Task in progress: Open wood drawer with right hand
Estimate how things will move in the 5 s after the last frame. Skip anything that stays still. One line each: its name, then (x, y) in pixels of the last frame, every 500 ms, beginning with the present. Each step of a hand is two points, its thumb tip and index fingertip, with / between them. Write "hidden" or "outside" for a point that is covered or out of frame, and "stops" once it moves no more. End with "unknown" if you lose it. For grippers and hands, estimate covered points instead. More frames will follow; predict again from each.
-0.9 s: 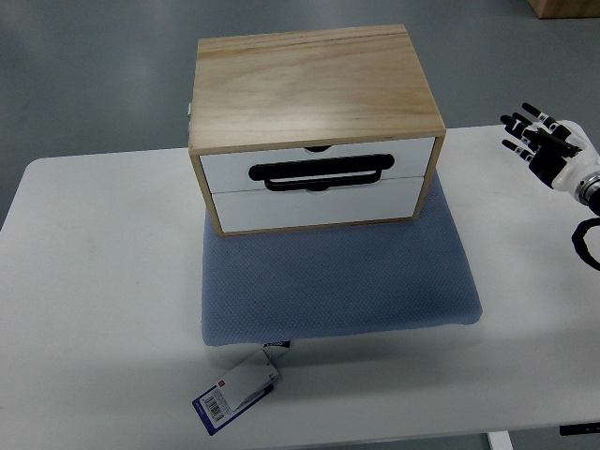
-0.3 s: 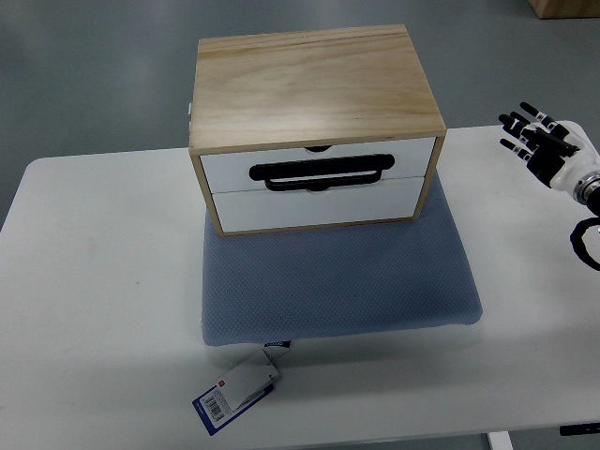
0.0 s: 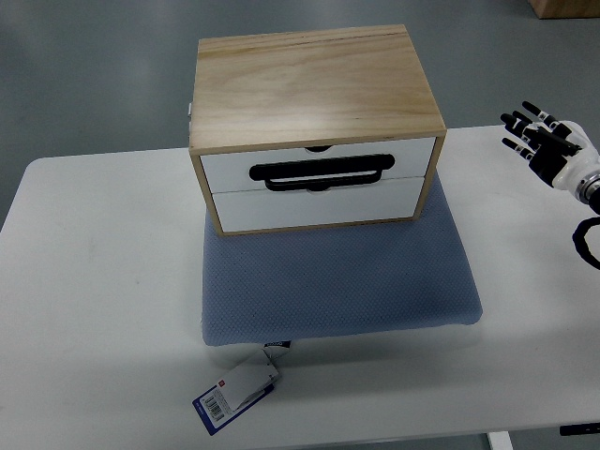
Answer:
black and white robot hand: (502, 117)/(524, 104) (504, 116)/(526, 103) (512, 108)/(534, 95) (577, 53)/(589, 37) outside outside (358, 112)/(295, 49) (342, 187)/(285, 140) (332, 207)/(283, 161) (328, 211)/(284, 164) (331, 214)/(289, 166)

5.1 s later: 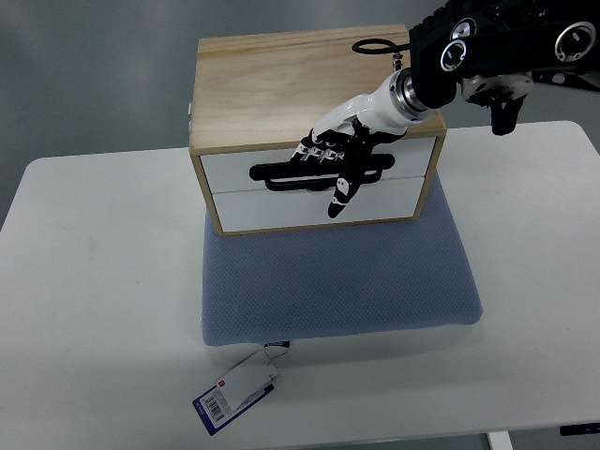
white-fronted wooden drawer with black handle: (318, 161) (318, 163) (320, 170) (322, 182) (324, 189) (325, 195) stops
black and white robot hand: (332, 215)/(291, 166) (338, 220)/(298, 170) (347, 232)/(305, 184) (361, 251)/(309, 209) (370, 263)/(314, 222) (380, 274)/(319, 234) (384, 261)/(318, 219) (391, 165)/(321, 107) outside outside (537, 60)/(566, 41)

